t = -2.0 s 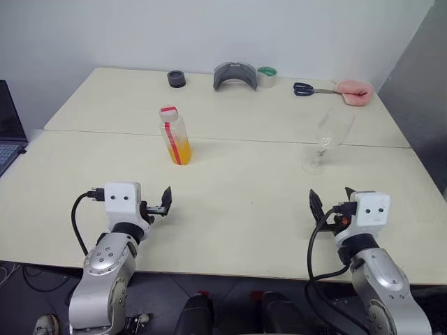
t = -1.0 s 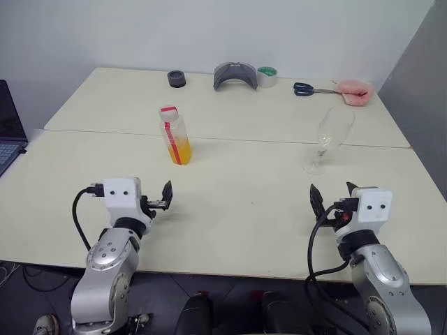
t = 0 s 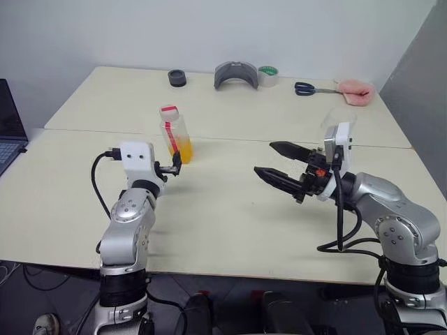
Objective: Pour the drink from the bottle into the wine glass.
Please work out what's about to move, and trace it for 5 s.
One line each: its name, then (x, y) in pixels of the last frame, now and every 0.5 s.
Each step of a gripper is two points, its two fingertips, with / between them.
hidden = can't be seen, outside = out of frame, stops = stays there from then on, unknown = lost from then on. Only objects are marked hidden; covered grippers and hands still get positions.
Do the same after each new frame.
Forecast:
clear plastic juice bottle with red stripe: (176, 137) (176, 137) (176, 137) (176, 137) (177, 137) (180, 137) (184, 140) (237, 147) (245, 147) (251, 149) (250, 154)
white bottle cap with red stripe: (169, 112) (169, 112) (169, 112) (169, 112) (170, 112) (175, 111) (180, 114) (238, 120) (248, 117) (254, 120) (254, 123)
left gripper: (142, 149)/(179, 150) (152, 141)/(187, 142) (161, 130)/(194, 131) (162, 125)/(197, 125) (164, 119)/(197, 119) (168, 119)/(195, 119) (170, 121)/(196, 121) (240, 126)/(256, 138) (253, 129)/(265, 142) (260, 131)/(271, 144) (261, 134)/(272, 148)
right gripper: (254, 168)/(270, 144) (248, 162)/(266, 136) (247, 162)/(266, 135) (244, 159)/(264, 133) (242, 157)/(263, 132) (242, 156)/(263, 131) (242, 154)/(263, 131) (247, 132)/(270, 112) (238, 127)/(262, 109) (236, 124)/(256, 106) (240, 119)/(251, 107)

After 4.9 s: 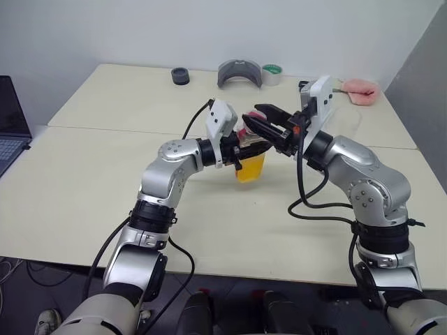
clear plastic juice bottle with red stripe: (251, 151) (244, 166) (249, 174) (255, 163) (256, 159) (256, 158) (251, 166) (246, 176) (251, 166) (253, 158) (251, 164)
white bottle cap with red stripe: (256, 121) (246, 132) (254, 142) (259, 135) (260, 131) (261, 129) (255, 135) (249, 142) (253, 134) (255, 127) (253, 132)
left gripper: (261, 131)/(272, 144) (262, 146)/(270, 163) (270, 159)/(277, 179) (270, 148)/(278, 165) (269, 144)/(278, 159) (269, 143)/(277, 158) (268, 150)/(275, 166) (266, 158)/(273, 177) (267, 149)/(277, 166) (266, 141)/(278, 155) (265, 146)/(276, 161)
right gripper: (242, 116)/(254, 105) (233, 133)/(237, 115) (249, 163)/(248, 126) (236, 145)/(258, 120) (236, 132)/(264, 110) (241, 125)/(259, 112) (238, 135)/(246, 118) (233, 149)/(231, 124) (232, 146)/(246, 116) (230, 133)/(256, 110) (230, 133)/(248, 113)

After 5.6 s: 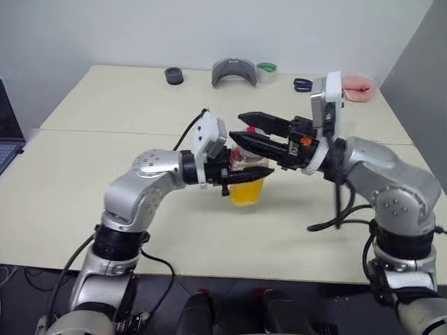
clear plastic juice bottle with red stripe: (249, 171) (243, 174) (245, 163) (249, 161) (251, 161) (251, 165) (245, 163) (235, 152) (219, 139) (173, 131) (159, 138)
white bottle cap with red stripe: (251, 140) (244, 140) (246, 132) (251, 130) (255, 124) (286, 83) (314, 170) (316, 200) (316, 200) (319, 201) (320, 202)
left gripper: (264, 154)/(275, 170) (262, 157)/(270, 175) (261, 144)/(271, 160) (265, 143)/(275, 159) (267, 145)/(278, 161) (266, 148)/(277, 164) (257, 143)/(269, 158) (242, 133)/(257, 144) (217, 121)/(236, 128) (161, 113)/(185, 115) (144, 120)/(170, 121)
right gripper: (229, 133)/(238, 117) (234, 146)/(238, 121) (251, 145)/(267, 112) (230, 136)/(247, 107) (237, 126)/(247, 110) (268, 84)/(281, 70) (301, 166)/(319, 161) (302, 187)/(322, 180) (291, 170)/(316, 152) (257, 172)/(273, 144) (247, 165)/(263, 135)

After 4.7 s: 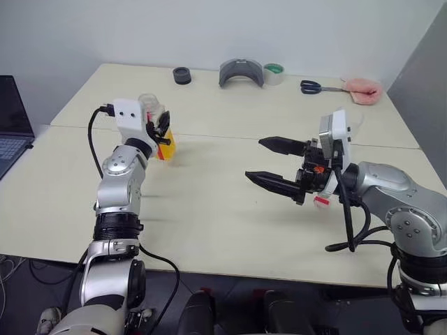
clear plastic juice bottle with red stripe: (157, 128) (160, 140) (159, 141) (159, 141) (157, 142) stops
clear wine glass: (330, 138) (330, 138) (330, 138) (330, 138) (330, 138) (330, 138) (330, 138) (322, 139) (284, 141) (246, 144) (223, 145)
left gripper: (142, 110)/(168, 110) (143, 123)/(171, 123) (139, 130)/(175, 132) (150, 158)/(184, 162) (188, 183)/(212, 198) (219, 183)/(237, 211) (218, 172)/(236, 200) (214, 164)/(234, 189) (186, 180)/(212, 201) (158, 196)/(189, 212) (145, 206)/(178, 219)
right gripper: (245, 173)/(258, 142) (247, 163)/(263, 134) (245, 168)/(263, 140) (261, 181)/(282, 162) (293, 180)/(320, 172) (310, 163)/(340, 161) (308, 153)/(336, 150) (303, 147)/(321, 147) (270, 151)/(285, 150) (236, 155)/(248, 152) (216, 164)/(229, 156)

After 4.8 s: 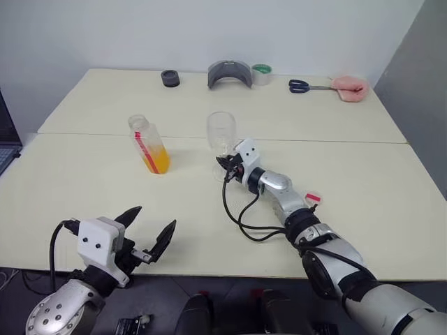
clear plastic juice bottle with red stripe: (154, 142) (154, 142) (154, 142) (154, 142) (154, 142) (154, 142) (154, 142) (157, 135) (160, 127) (172, 115) (187, 106)
left gripper: (142, 206)/(176, 219) (149, 206)/(182, 220) (133, 183)/(168, 191) (123, 167)/(159, 171) (128, 152)/(163, 156) (135, 143)/(170, 146) (142, 133)/(177, 135) (146, 125)/(176, 128) (149, 117)/(175, 120) (169, 106)/(190, 113) (193, 96)/(210, 111)
right gripper: (216, 157)/(226, 154) (215, 174)/(232, 160) (242, 193)/(257, 167) (258, 213)/(267, 179) (256, 198)/(268, 167) (256, 197)/(269, 166) (255, 198)/(270, 165) (254, 194)/(271, 162) (254, 190)/(272, 159) (256, 173)/(278, 145) (255, 154)/(280, 128)

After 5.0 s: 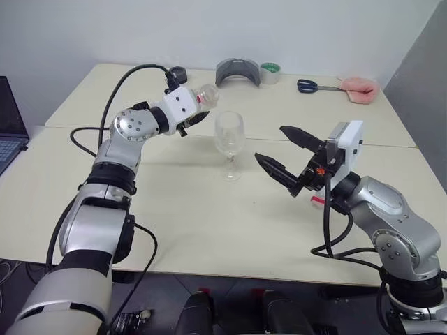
clear plastic juice bottle with red stripe: (187, 106) (189, 101) (191, 95) (195, 91) (196, 89) (194, 84) (191, 79) (189, 79) (187, 77) (193, 74) (190, 64)
left gripper: (193, 96)/(210, 111) (200, 88)/(209, 107) (206, 80)/(208, 103) (211, 78)/(206, 102) (211, 78)/(203, 100) (209, 74)/(200, 96) (208, 68)/(198, 91) (205, 68)/(194, 91) (205, 67)/(193, 90) (211, 62)/(200, 86) (210, 43)/(208, 71)

